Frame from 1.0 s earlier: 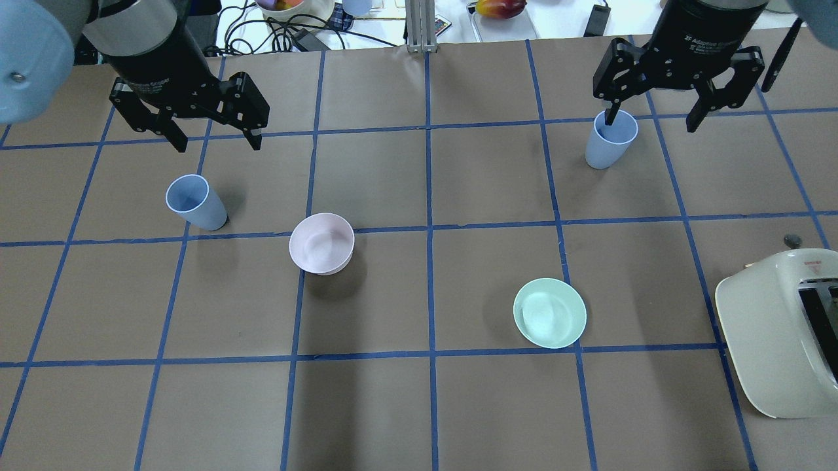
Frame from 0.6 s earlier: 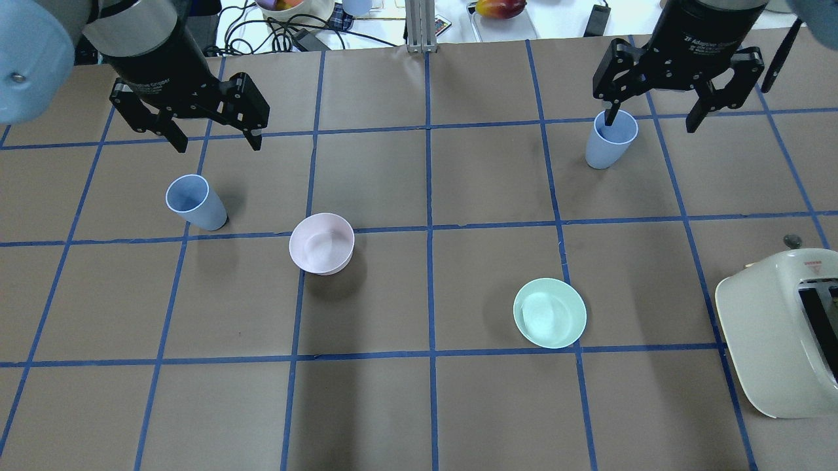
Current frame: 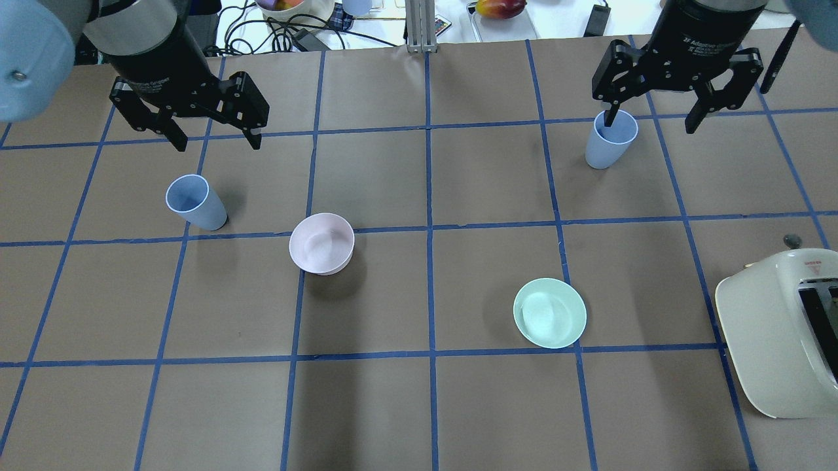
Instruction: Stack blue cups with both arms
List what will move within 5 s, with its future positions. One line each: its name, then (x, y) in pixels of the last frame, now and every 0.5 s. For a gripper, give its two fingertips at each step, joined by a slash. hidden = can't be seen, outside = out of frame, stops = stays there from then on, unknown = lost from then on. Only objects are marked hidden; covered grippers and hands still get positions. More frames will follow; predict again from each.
blue cup: (196, 203) (196, 203) (196, 203) (196, 203) (196, 203) (196, 203) (235, 161) (324, 147) (391, 157) (418, 155) (433, 153)
robot's left gripper: (188, 146)/(256, 144) (182, 146)/(250, 144) (153, 120)/(217, 117) (172, 154)/(224, 148) (191, 193)/(235, 187) (215, 201)/(222, 200) (248, 155)/(251, 155) (344, 136)/(346, 135) (412, 149)/(414, 148) (435, 152)/(437, 151) (430, 142)/(448, 134)
robot's right gripper: (609, 122)/(684, 128) (608, 122)/(682, 129) (609, 124)/(683, 130) (614, 117)/(684, 118) (629, 99)/(688, 102) (621, 104)/(673, 107) (611, 117)/(660, 120) (607, 129)/(655, 131) (607, 133)/(652, 136) (621, 143)/(632, 144) (627, 129)/(630, 129)

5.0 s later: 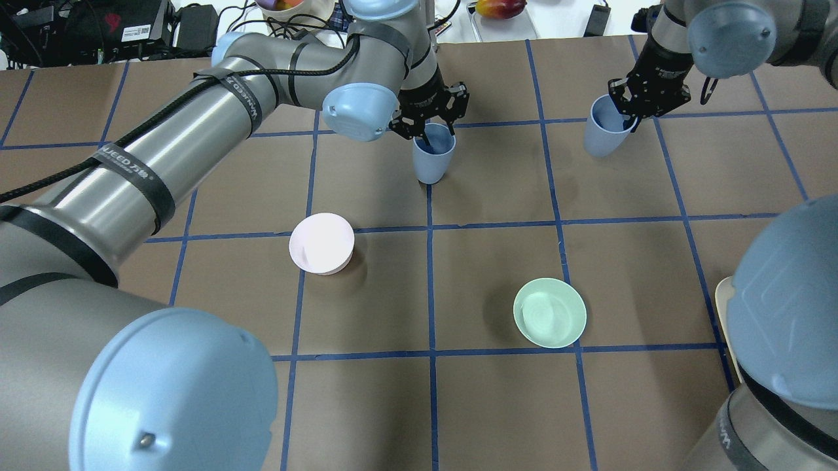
blue cup: (608, 124) (585, 110) (492, 106) (456, 111) (432, 116) (428, 121) (427, 126) (426, 131) stops
robot's left gripper: (429, 140)/(448, 132) (342, 100)/(393, 82) (245, 152)/(307, 141) (202, 163)/(266, 164) (203, 154)/(267, 154) stops
robot's right gripper: (627, 128)/(630, 128) (592, 108)/(595, 109) (511, 114)/(513, 115) (465, 122)/(468, 123) (453, 125)/(455, 126) (447, 130)/(449, 131) (446, 133)/(450, 135) (441, 116)/(473, 128) (489, 82)/(542, 96) (555, 109)/(616, 113) (585, 144)/(654, 143)

